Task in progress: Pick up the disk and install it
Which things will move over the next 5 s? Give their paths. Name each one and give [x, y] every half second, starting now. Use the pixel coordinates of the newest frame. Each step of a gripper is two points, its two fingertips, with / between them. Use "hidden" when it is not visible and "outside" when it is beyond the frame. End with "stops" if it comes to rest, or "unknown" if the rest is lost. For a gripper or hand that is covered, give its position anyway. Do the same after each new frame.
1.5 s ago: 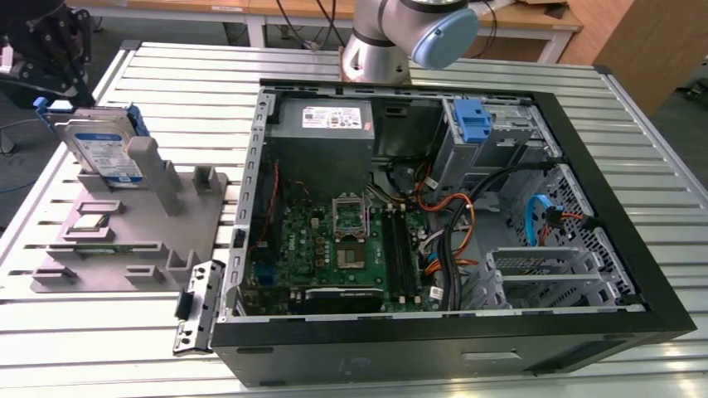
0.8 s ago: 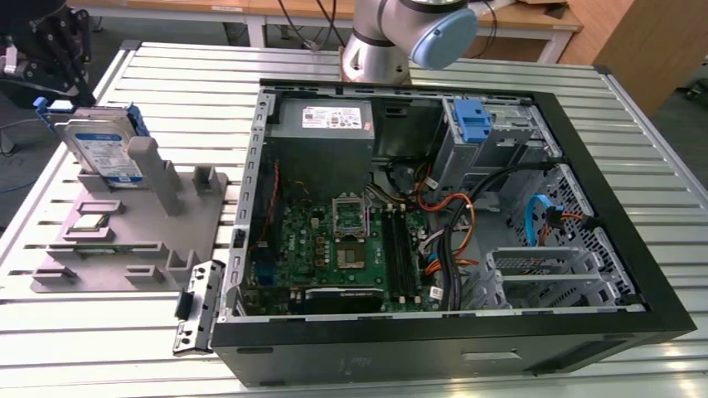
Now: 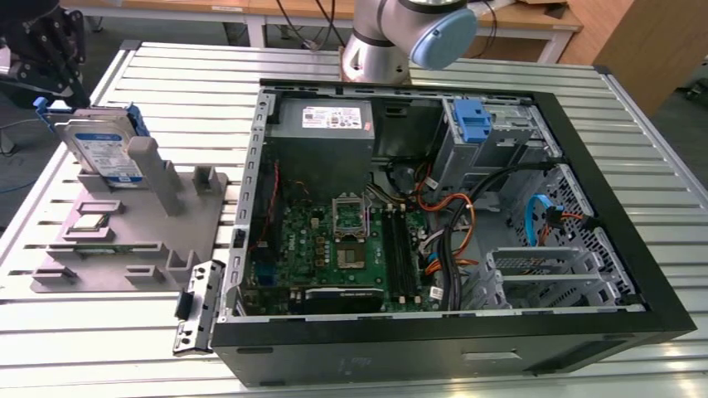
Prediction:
gripper: [80, 106]/[80, 106] [81, 106]/[80, 106] [81, 106]/[80, 106] [81, 106]/[80, 106] [84, 102]/[77, 111] [87, 96]/[73, 115] stops

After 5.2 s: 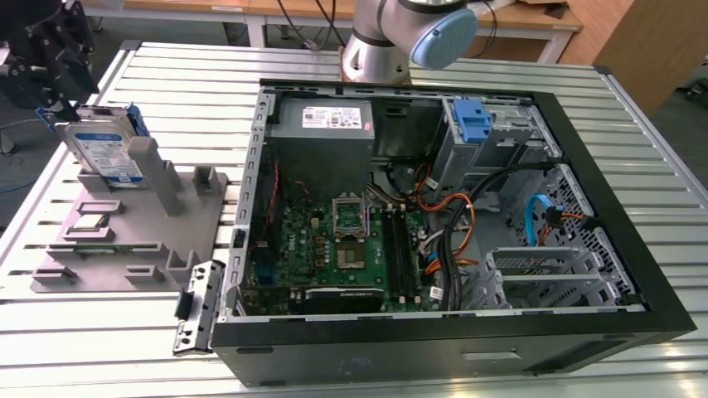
gripper: [90, 94]/[71, 120] [93, 99]/[75, 125] [96, 105]/[78, 131] [99, 110]/[82, 137] stops

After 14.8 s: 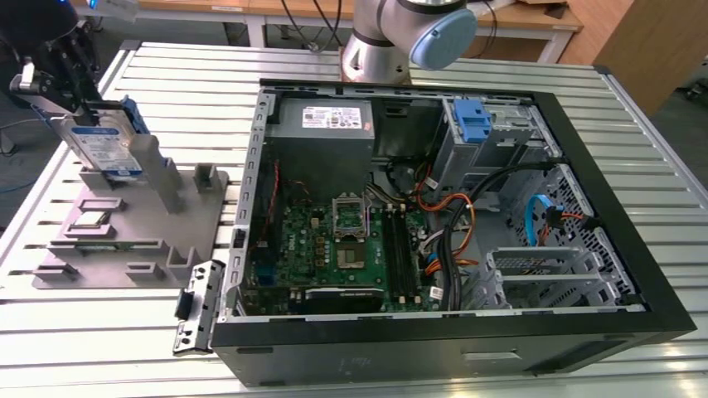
hard disk in blue caddy: [100, 139] [100, 139] [100, 139] [95, 131] [90, 123] [86, 115] [83, 108] [80, 101] [77, 97] stops
gripper: [97, 111]/[89, 124] [96, 110]/[89, 124] [96, 110]/[89, 124] [91, 102]/[83, 115] [84, 89]/[75, 103] [81, 85]/[73, 99] [78, 81]/[70, 95] [70, 68]/[61, 81] [66, 61]/[56, 74] stops

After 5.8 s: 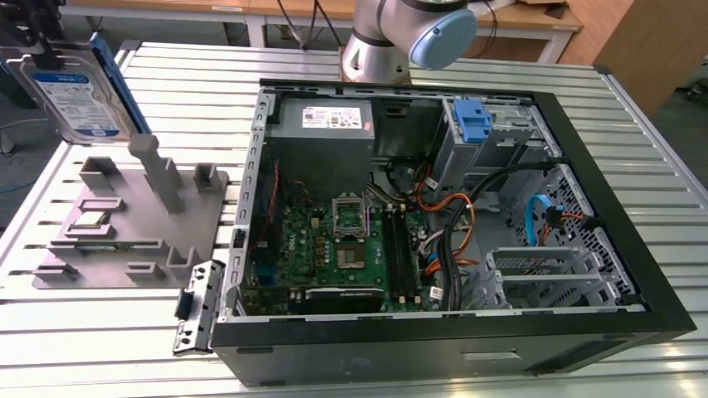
hard disk in blue caddy: [74, 92] [67, 78] [59, 64] [50, 48] [41, 30] [35, 18] [35, 13] [38, 13] [49, 14] [63, 15] [72, 15]
gripper: [62, 54]/[52, 67] [52, 38]/[42, 52] [41, 20]/[30, 33] outside/[15, 11] outside outside outside outside outside outside outside

